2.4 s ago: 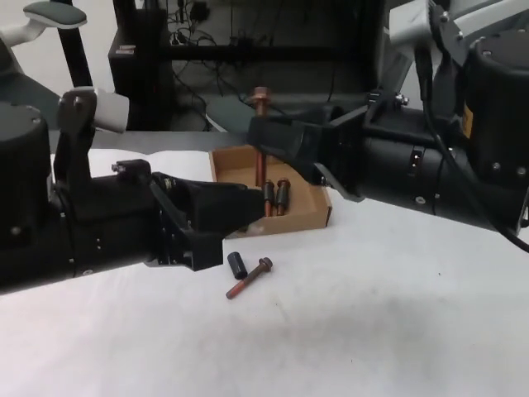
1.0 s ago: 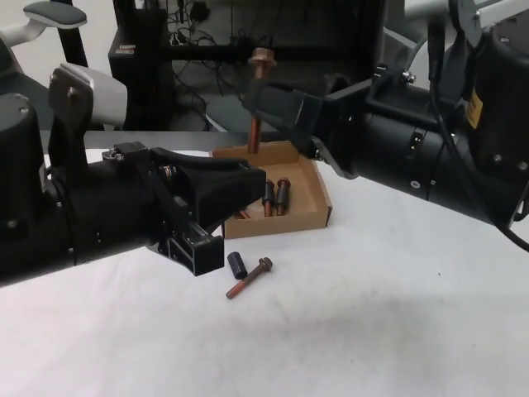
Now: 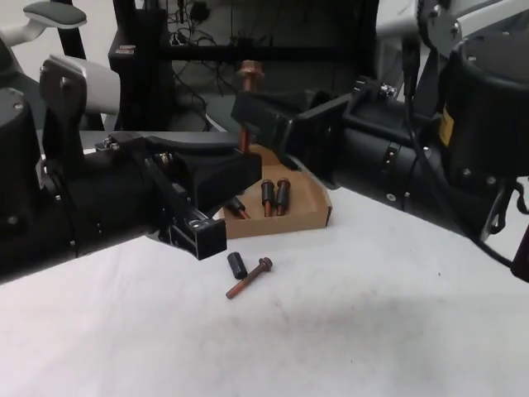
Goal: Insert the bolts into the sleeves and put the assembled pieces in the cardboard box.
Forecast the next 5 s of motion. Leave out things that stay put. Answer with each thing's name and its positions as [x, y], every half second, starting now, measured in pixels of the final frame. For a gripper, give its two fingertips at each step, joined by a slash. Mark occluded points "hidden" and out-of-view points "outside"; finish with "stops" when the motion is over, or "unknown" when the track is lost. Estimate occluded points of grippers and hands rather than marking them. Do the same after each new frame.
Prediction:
copper-colored bolt: [248, 112] [248, 114] [261, 108] [258, 108] [253, 109] [246, 115] [236, 125] [231, 150] [230, 184] [228, 196] [269, 179]
black sleeve: [242, 165] hidden hidden hidden hidden hidden hidden hidden hidden [234, 187] [272, 172]
robot's left gripper: [238, 157]/[254, 166] [236, 155]/[252, 164] [237, 154]/[254, 163] [234, 151]/[251, 161] [234, 153]/[250, 162] [233, 155]/[250, 164] [230, 152]/[247, 161] [233, 154]/[249, 163] [234, 154]/[250, 164] [232, 175]/[247, 189] [281, 154]/[295, 161]
robot's right gripper: [245, 105]/[254, 107] [242, 109]/[253, 111] [260, 104]/[271, 105] [252, 112]/[264, 111] [251, 115]/[263, 114] [247, 117]/[258, 116] [223, 126]/[234, 125] [195, 133]/[245, 127] [197, 124]/[266, 124] [282, 149]/[351, 140] [338, 301]/[398, 259]

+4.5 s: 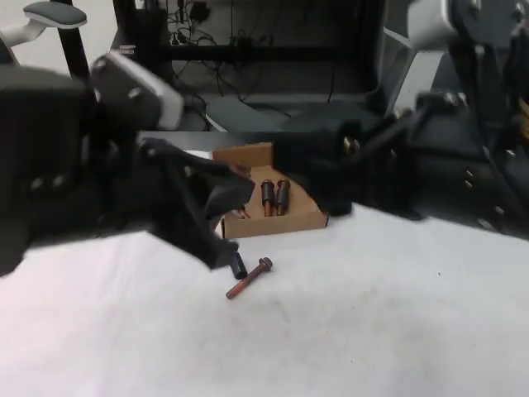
copper-colored bolt: [228, 196] [269, 179] [260, 162] [255, 188] [243, 193] stops
black sleeve: [234, 187] [272, 172] [262, 157] [258, 182] [243, 191] [241, 186] stops
robot's left gripper: [232, 175]/[247, 189] [281, 154]/[295, 161] [270, 143]/[284, 146] [264, 172]/[277, 175] [245, 183]/[285, 188] [237, 115]/[282, 120] [171, 142]/[216, 155] [60, 276]/[108, 313] [63, 269]/[110, 308] [64, 257]/[111, 296] [68, 260]/[114, 300]
robot's right gripper: [282, 149]/[351, 140] [338, 301]/[398, 259] [340, 315]/[396, 269] [339, 317]/[394, 269] [339, 317]/[394, 270] [339, 317]/[394, 269] [345, 308]/[402, 262] [384, 319]/[445, 282] [409, 306]/[469, 282] [310, 267]/[376, 283] [207, 255]/[266, 283]

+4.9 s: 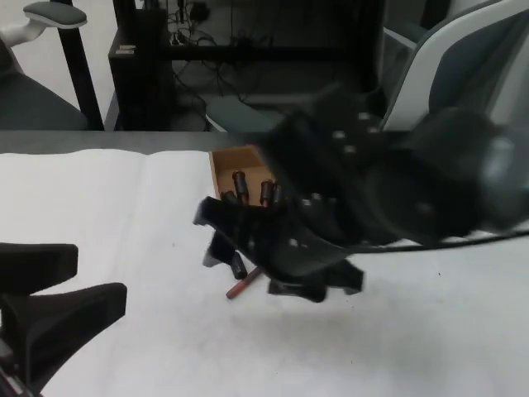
copper-colored bolt: [250, 278] [250, 278] [250, 278] [250, 278] [250, 278] [250, 278] [250, 277] [251, 277] [252, 276] [251, 275] [250, 264]
black sleeve: [237, 265] [237, 265] [237, 265] [237, 265] [237, 265] [237, 265] [237, 265] [237, 265] [237, 265] [236, 265] [226, 267]
robot's left gripper: [68, 260]/[114, 300] [68, 260]/[114, 300] [68, 250]/[114, 291] [68, 240]/[115, 280] stops
robot's right gripper: [217, 256]/[279, 280] [207, 235]/[251, 260] [234, 232]/[276, 258] [234, 263]/[274, 288] [239, 254]/[277, 280] [242, 257]/[269, 277] [238, 256]/[266, 277] [246, 249]/[273, 270] [247, 256]/[273, 277] [254, 262]/[264, 270] [251, 248]/[258, 252]

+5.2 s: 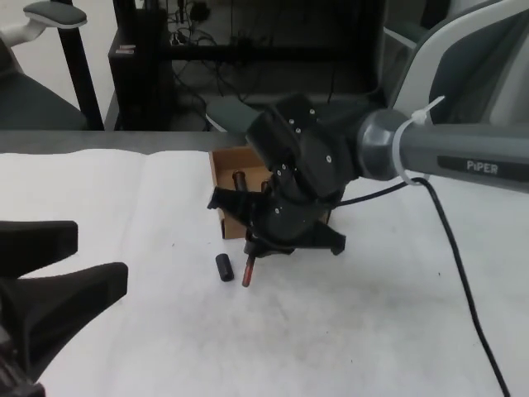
copper-colored bolt: [251, 261] [245, 226] [313, 240] [360, 259] [362, 254] [335, 248] [327, 248] [342, 236] [356, 225] stops
black sleeve: [225, 267] [225, 267] [225, 267] [225, 267] [225, 267] [225, 267] [227, 267] [228, 266] [228, 267] [227, 267] [239, 268]
robot's left gripper: [68, 236]/[115, 279] [91, 276]/[134, 314] [130, 278]/[171, 306] [178, 280]/[212, 288] [203, 243]/[237, 242] [205, 256]/[240, 249] [219, 257]/[251, 243] [217, 269]/[247, 252] [222, 274]/[241, 265] [226, 274]/[241, 267] [215, 275]/[232, 275]
robot's right gripper: [252, 245]/[259, 248] [243, 206]/[252, 206] [308, 216]/[318, 216] [373, 240]/[382, 239] [365, 240]/[374, 239] [333, 226]/[341, 226] [329, 228]/[337, 227] [334, 223]/[342, 223] [361, 205]/[368, 205] stops

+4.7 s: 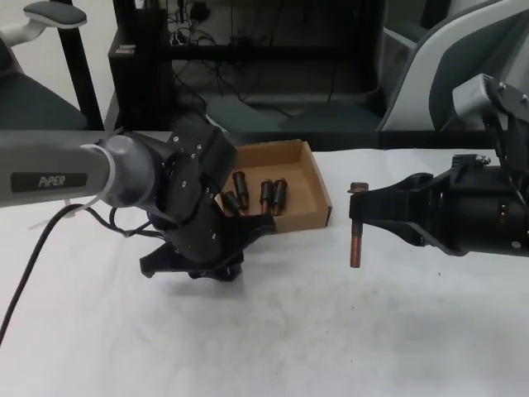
copper-colored bolt: [358, 224] [357, 223] [334, 189] [296, 170] [277, 174] [281, 173] stops
black sleeve: [227, 267] [247, 269] [272, 254] [280, 240] [273, 228] [264, 223] [270, 228] [272, 230] [273, 229] [276, 225] [284, 229]
robot's left gripper: [227, 274]/[243, 268] [225, 276]/[241, 277] [269, 257]/[282, 261] [274, 243]/[287, 246] [265, 228]/[277, 231] [263, 226]/[275, 228] [267, 232]/[278, 234] [267, 233]/[279, 235] [268, 231]/[280, 233] [270, 227]/[282, 229] [279, 232]/[291, 234]
robot's right gripper: [361, 205]/[368, 205] [361, 205]/[368, 206] [342, 164]/[348, 167] [305, 145]/[311, 148] [282, 153]/[289, 155] [285, 152]/[291, 154] stops

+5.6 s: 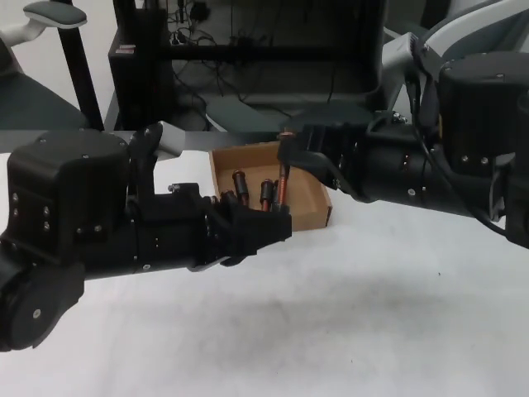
copper-colored bolt: [284, 170] [278, 175] [277, 180] [278, 191] [274, 205] [253, 165] [240, 137] [263, 159] [287, 180] [305, 197] [305, 198]
black sleeve: [280, 223] [278, 217] [277, 204] [277, 198] [275, 197] [254, 157] [242, 131] [264, 155] [287, 178] [305, 198] [305, 198]
robot's left gripper: [275, 225]/[287, 227] [275, 213]/[287, 215] [273, 209]/[285, 211] [272, 194]/[285, 197] [272, 194]/[285, 197] [218, 182]/[231, 185] [240, 129]/[253, 130] [263, 174]/[276, 174] [264, 181]/[306, 184] [259, 159]/[300, 162] [220, 143]/[263, 152]
robot's right gripper: [288, 150]/[294, 152] [277, 156]/[284, 158] [272, 172]/[281, 173] [257, 172]/[267, 172] [235, 162]/[290, 172] [308, 158]/[360, 168] [336, 237]/[389, 233] [335, 252]/[385, 242] [335, 253]/[385, 241] [336, 252]/[384, 242] [370, 249]/[422, 237]

